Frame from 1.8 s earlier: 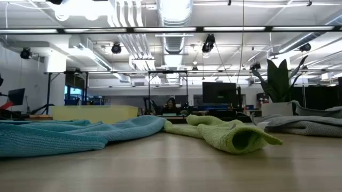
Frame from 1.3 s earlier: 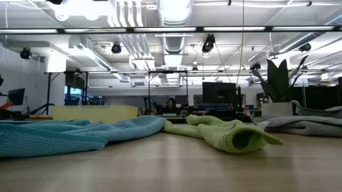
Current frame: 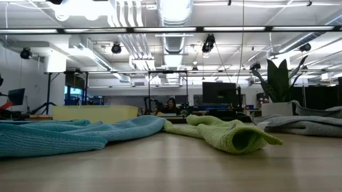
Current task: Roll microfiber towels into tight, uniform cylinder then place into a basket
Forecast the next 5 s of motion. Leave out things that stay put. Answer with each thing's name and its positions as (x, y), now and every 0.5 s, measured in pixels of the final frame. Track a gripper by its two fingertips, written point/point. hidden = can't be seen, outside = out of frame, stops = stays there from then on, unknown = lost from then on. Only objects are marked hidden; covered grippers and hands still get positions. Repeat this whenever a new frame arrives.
robot's left gripper: outside outside outside (128, 15)/(128, 15) (138, 25)/(138, 25) (122, 58)/(122, 58) (119, 84)/(119, 84) (134, 91)/(128, 89) (120, 63)/(104, 57) (62, 96)/(21, 98) (52, 99)/(11, 93)
robot's right gripper: outside outside outside (222, 10)/(222, 11) (188, 27)/(188, 27) (173, 59)/(173, 59) (177, 79)/(177, 79) (201, 73)/(201, 73) (220, 61)/(220, 62) (217, 56)/(218, 57) (220, 54)/(220, 55)

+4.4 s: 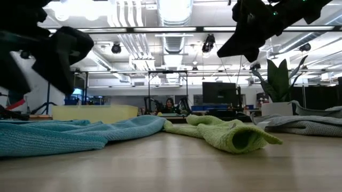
light blue microfiber towel: (72, 137) (72, 137) (72, 137) (72, 137) (72, 137) (72, 137) (72, 137) (72, 135) (72, 135) (72, 135) (76, 130)
robot's left gripper: (73, 88)/(38, 88) (51, 102)/(8, 100) (40, 132)/outside (32, 139)/outside (34, 138)/outside (35, 138)/outside (53, 133)/(18, 140) (93, 40)/(82, 32) (93, 2)/outside outside outside
robot's right gripper: (218, 55)/(218, 56) (219, 55)/(219, 56) (223, 57)/(223, 58) (223, 58)/(223, 58) (223, 58)/(223, 58) (223, 58)/(223, 58) (220, 69)/(220, 70) (180, 58)/(179, 59) (114, 78)/(114, 78) (49, 119)/(57, 110) (39, 141)/(46, 131)

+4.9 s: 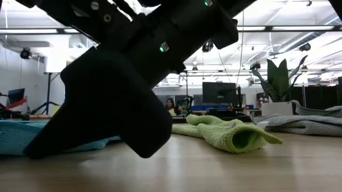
light blue microfiber towel: (72, 135) (92, 111) (119, 79) (128, 71) (130, 70) (131, 69) (132, 69) (132, 69) (136, 71) (140, 72) (144, 75)
robot's left gripper: outside outside (79, 2)/outside (79, 2)/outside (84, 5)/(83, 4) (106, 42)/(107, 52) (113, 58)/(114, 65) (114, 65)/(116, 72) (115, 69)/(115, 74) (109, 61)/(109, 61) (102, 57)/(102, 57)
robot's right gripper: (38, 144)/(47, 132) (99, 76)/(99, 76) (139, 1)/(139, 1) outside outside outside outside outside outside outside outside

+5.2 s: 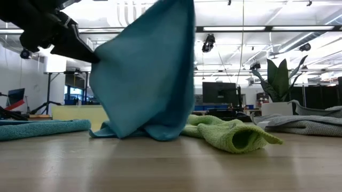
light blue microfiber towel: (146, 76) (145, 75) (151, 61) (146, 59) (125, 60) (96, 67) (115, 106) (129, 123) (186, 117) (208, 113) (203, 84)
green microfiber towel: (226, 134) (226, 134) (226, 134) (226, 134) (226, 134) (226, 134) (224, 134) (225, 134) (257, 127) (268, 124) (267, 123)
grey microfiber towel: (307, 123) (307, 123) (307, 123) (307, 123) (307, 123) (307, 123) (307, 123) (309, 122) (319, 121) (323, 121) (323, 121)
robot's left gripper: (101, 57)/(101, 57) (115, 7)/(115, 7) outside outside outside outside (107, 32)/(107, 32) (144, 76)/(144, 76) (189, 70)/(189, 70) (190, 69)/(190, 69) (146, 29)/(146, 29)
robot's right gripper: outside (192, 10)/(192, 10) outside outside outside outside (205, 102)/(205, 102) (206, 141)/(206, 141) (262, 127)/(262, 127) (255, 104)/(255, 104) (227, 33)/(228, 33)

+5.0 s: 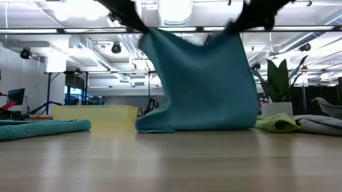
light blue microfiber towel: (203, 84) (180, 67) (170, 73) (164, 68) (176, 67) (195, 72) (216, 79) stops
robot's left gripper: (146, 29)/(146, 29) (126, 6)/(126, 6) (122, 8)/(122, 8) outside outside outside (135, 49)/(135, 50) (168, 70)/(178, 74) (196, 73)/(217, 78) (185, 81)/(206, 89) (190, 72)/(211, 79)
robot's right gripper: (227, 33)/(228, 33) (214, 3)/(214, 3) (205, 21)/(205, 21) (212, 2)/(212, 2) (209, 0)/(209, 0) (206, 6)/(206, 6) outside outside outside outside (202, 1)/(202, 1)

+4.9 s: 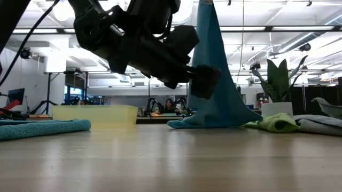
light blue microfiber towel: (215, 80) (209, 80) (217, 79) (218, 79) (218, 79) (218, 79) (218, 79) (218, 79) (214, 77) (196, 73) (177, 66)
robot's left gripper: (189, 76)/(210, 83) (191, 55)/(212, 63) (178, 60)/(196, 73) (173, 61)/(189, 78) (168, 69)/(184, 84) (169, 76)/(183, 88) (173, 79)/(188, 89) (182, 84)/(184, 85) (167, 75)/(167, 75) (140, 28)/(140, 28) (127, 16)/(127, 16)
robot's right gripper: outside (197, 8)/(197, 8) outside outside outside outside outside outside outside (212, 8)/(212, 8) (205, 12)/(205, 12)

